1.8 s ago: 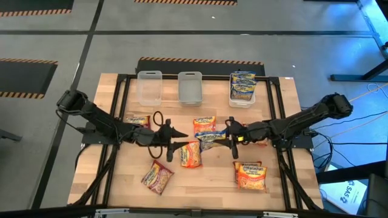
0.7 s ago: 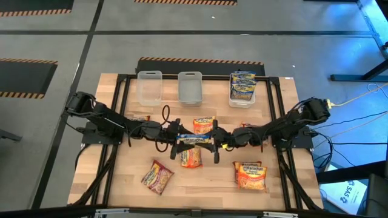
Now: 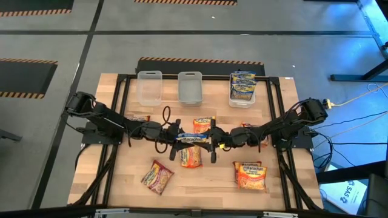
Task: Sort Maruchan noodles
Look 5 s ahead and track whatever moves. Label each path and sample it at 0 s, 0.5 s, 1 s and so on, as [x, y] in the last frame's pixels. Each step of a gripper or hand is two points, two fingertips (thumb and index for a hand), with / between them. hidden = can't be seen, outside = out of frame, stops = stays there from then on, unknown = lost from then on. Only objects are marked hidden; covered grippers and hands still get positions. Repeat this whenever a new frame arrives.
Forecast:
blue noodle packet: [192, 138] [192, 144] [191, 146] [193, 144] [195, 139] [196, 136] [200, 130] [221, 108] [235, 93] [238, 89] [239, 88]
robot's left gripper: [195, 140]/[194, 145] [192, 141]/[191, 146] [192, 141]/[192, 145] [192, 138]/[192, 141] [193, 132]/[193, 135] [193, 131]/[193, 134] [189, 128]/[190, 134] [175, 121]/[177, 127] stops
robot's right gripper: [193, 143]/[193, 138] [198, 147]/[199, 136] [200, 149]/[200, 136] [208, 146]/[208, 134] [197, 148]/[197, 136] [195, 142]/[196, 136] [199, 137]/[199, 133] [224, 112]/[226, 109] [245, 94]/[246, 91] [247, 97]/[247, 94] [248, 104]/[248, 101]

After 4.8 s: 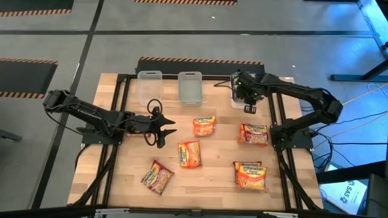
blue noodle packet: [239, 88] hidden hidden hidden hidden hidden [247, 96] stops
robot's left gripper: [176, 123]/[177, 130] [176, 123]/[177, 130] [176, 123]/[177, 130] [176, 123]/[177, 130] [180, 128]/[181, 134] [185, 139]/[186, 146] [179, 150]/[179, 157] [178, 153]/[179, 159] [182, 142]/[184, 148] stops
robot's right gripper: [247, 101]/[248, 98] [247, 105]/[247, 102] [248, 98]/[249, 90] [246, 96]/[249, 87] [227, 122]/[230, 113] [209, 155]/[209, 145] [203, 158]/[204, 149] [200, 159]/[201, 151] [196, 169]/[196, 160] [198, 167]/[197, 157] [201, 158]/[202, 149]

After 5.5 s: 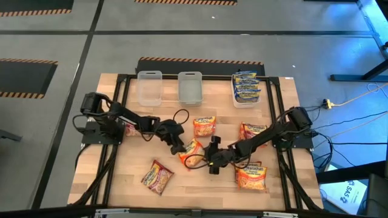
orange noodle packet: [192, 154] [193, 155] [194, 158] [194, 159] [194, 157] [190, 156] [188, 155] [188, 155] [189, 153] [191, 150] [196, 144]
robot's left gripper: [184, 145]/[187, 152] [191, 153]/[193, 158] [192, 156]/[192, 160] [191, 156]/[191, 159] [191, 157]/[191, 157] [188, 153]/[188, 153] [186, 156]/[186, 156] [186, 155]/[186, 155] [186, 153]/[186, 154] [182, 144]/[181, 148] [179, 137]/[179, 140]
robot's right gripper: [202, 159]/[203, 150] [202, 160]/[203, 150] [203, 160]/[203, 151] [204, 159]/[205, 149] [204, 159]/[205, 149] [204, 154]/[205, 144] [197, 155]/[198, 143] [191, 162]/[191, 150] [191, 158]/[191, 154] [192, 154]/[192, 152] [201, 146]/[201, 145]

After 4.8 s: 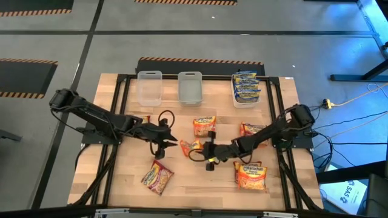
orange noodle packet: [192, 148] [202, 139] [200, 139] [198, 137] [195, 135] [194, 136] [192, 139] [190, 139] [190, 138] [190, 137] [185, 134]
robot's left gripper: [178, 141]/[178, 145] [184, 131]/[186, 138] [192, 133]/[192, 143] [196, 134]/[196, 144] [196, 137]/[196, 142] [194, 138]/[194, 143] [190, 139]/[189, 144] [188, 137]/[188, 142] [188, 137]/[188, 142] [188, 136]/[188, 141] [184, 134]/[184, 140]
robot's right gripper: [195, 150]/[195, 148] [205, 143]/[206, 142] [203, 144]/[203, 142] [199, 142]/[199, 139] [197, 142]/[197, 140] [202, 149]/[203, 138] [199, 148]/[201, 131] [187, 148]/[188, 132] [188, 147]/[189, 134] [189, 140]/[189, 137] [188, 137]/[188, 136]

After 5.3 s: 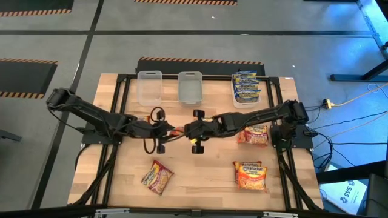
orange noodle packet: [182, 132] [185, 129] [186, 108] [185, 79] [189, 76] [190, 76] [189, 71] [191, 75] [192, 78] stops
hand on the right: outside outside outside outside [212, 205]/[213, 197] [211, 203]/[212, 196] [207, 198]/[209, 191] [208, 198]/[209, 191] [209, 197]/[210, 190] [208, 196]/[211, 189] [209, 195]/[212, 186]
robot's left gripper: [179, 131]/[179, 136] [174, 125]/[175, 130] [167, 120]/[168, 127] stops
robot's right gripper: [187, 132]/[188, 131] [190, 127]/[190, 126] [192, 111]/[192, 109] [190, 78]/[190, 77] [191, 77]/[191, 76] [192, 77]/[193, 76] [192, 73]/[192, 72] [193, 76]/[194, 75] [194, 79]/[195, 78] [195, 82]/[196, 80] [194, 78]/[196, 71]

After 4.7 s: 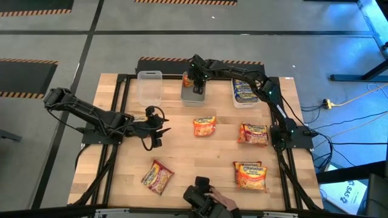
orange noodle packet: [204, 126] [204, 126] [204, 126] [204, 126] [204, 126] [202, 134] [198, 146] [200, 149] [200, 149] stops
robot's left gripper: [169, 121]/[171, 128] [169, 121]/[171, 129] [171, 122]/[172, 129] [176, 129]/[178, 138] [184, 125]/[188, 133] [186, 125]/[190, 132] [189, 132]/[192, 139] [192, 141]/[195, 146] [194, 143]/[198, 148] [197, 148]/[200, 152] [198, 150]/[200, 155]
robot's right gripper: [195, 84]/[196, 79] [195, 76]/[197, 70] [201, 97]/[202, 90] [211, 127]/[213, 119] [204, 127]/[208, 121] [205, 130]/[208, 124] [203, 152]/[203, 144] [205, 155]/[205, 147] [207, 159]/[208, 151] stops

